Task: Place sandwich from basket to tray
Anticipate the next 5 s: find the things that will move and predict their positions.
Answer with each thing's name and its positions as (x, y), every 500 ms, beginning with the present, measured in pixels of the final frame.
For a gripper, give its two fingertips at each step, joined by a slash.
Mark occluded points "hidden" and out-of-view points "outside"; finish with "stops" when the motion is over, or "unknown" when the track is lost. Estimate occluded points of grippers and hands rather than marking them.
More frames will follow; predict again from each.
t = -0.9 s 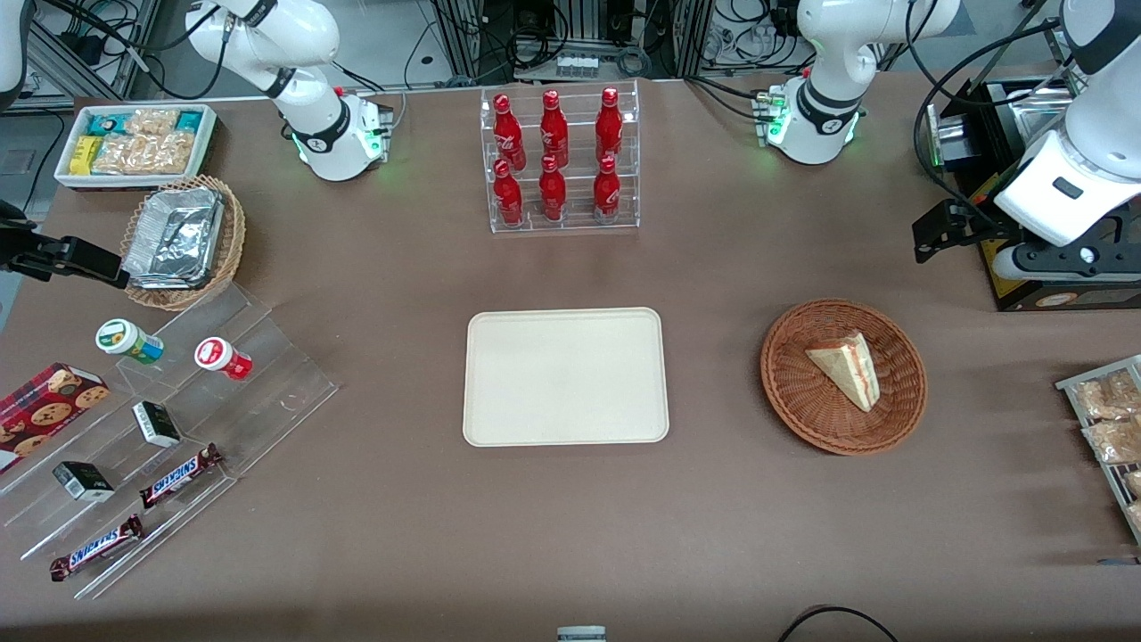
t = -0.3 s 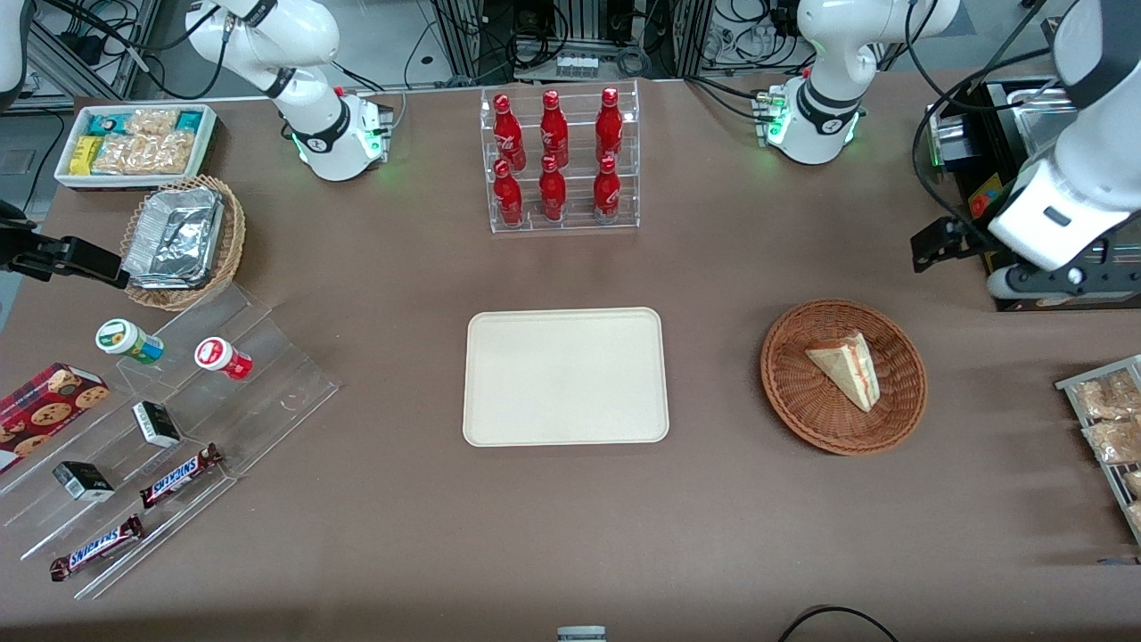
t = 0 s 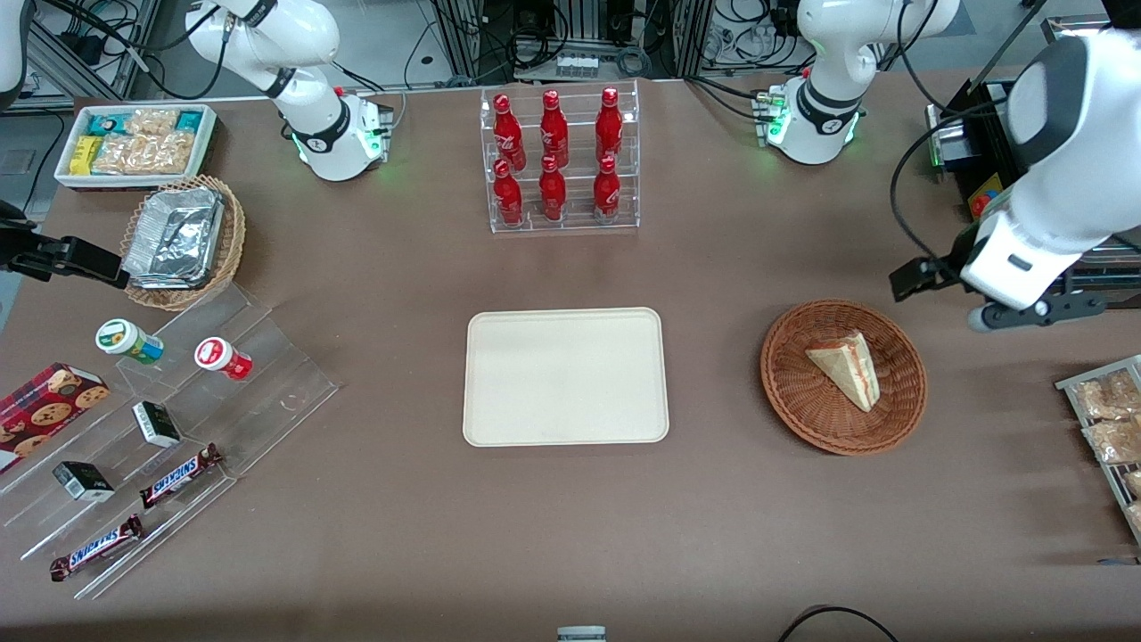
triangular wrapped sandwich: (847, 367) (847, 367) (847, 367) (847, 367) (847, 367) (822, 368) (791, 368) (760, 369) (711, 373) (659, 378) (607, 383)
gripper: (898, 297)/(961, 287) (866, 343)/(911, 318) (851, 346)/(891, 318) (838, 358)/(874, 329) (828, 365)/(856, 342) (843, 352)/(855, 343) (853, 342)/(861, 337) (763, 338)/(773, 335) (653, 345)/(663, 343) (601, 355)/(611, 355) (604, 360)/(613, 360)

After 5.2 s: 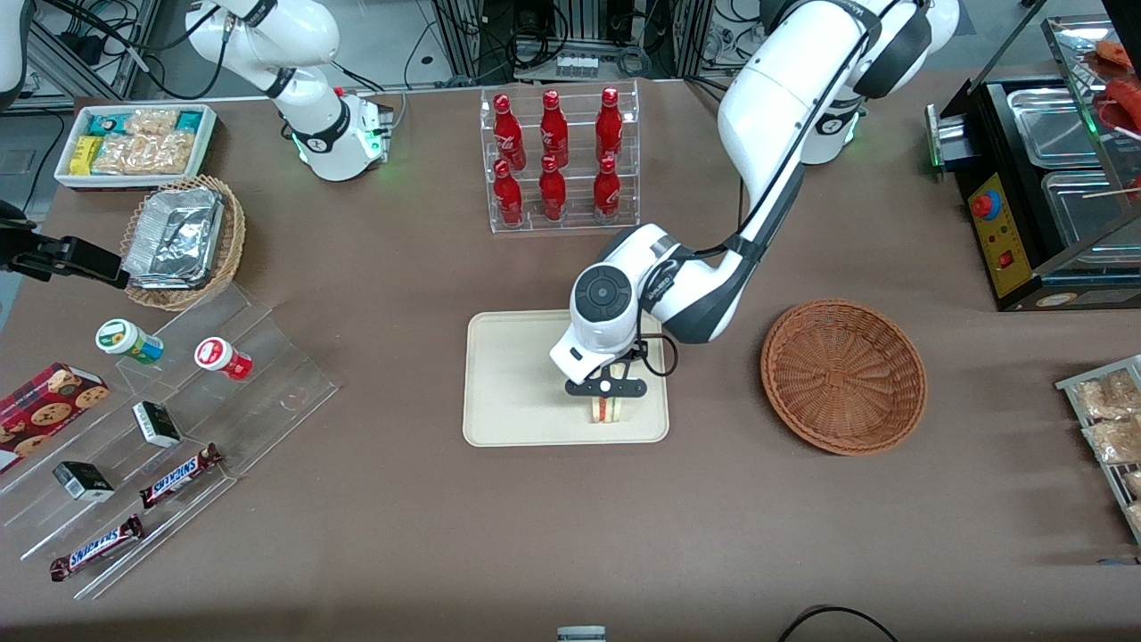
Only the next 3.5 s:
gripper: (605, 362)/(613, 362) (603, 366)/(615, 366) (585, 370)/(631, 371) (602, 369)/(656, 366) (702, 409)/(759, 398) (808, 406)/(869, 396) (892, 352)/(963, 350) (924, 276)/(1001, 274)

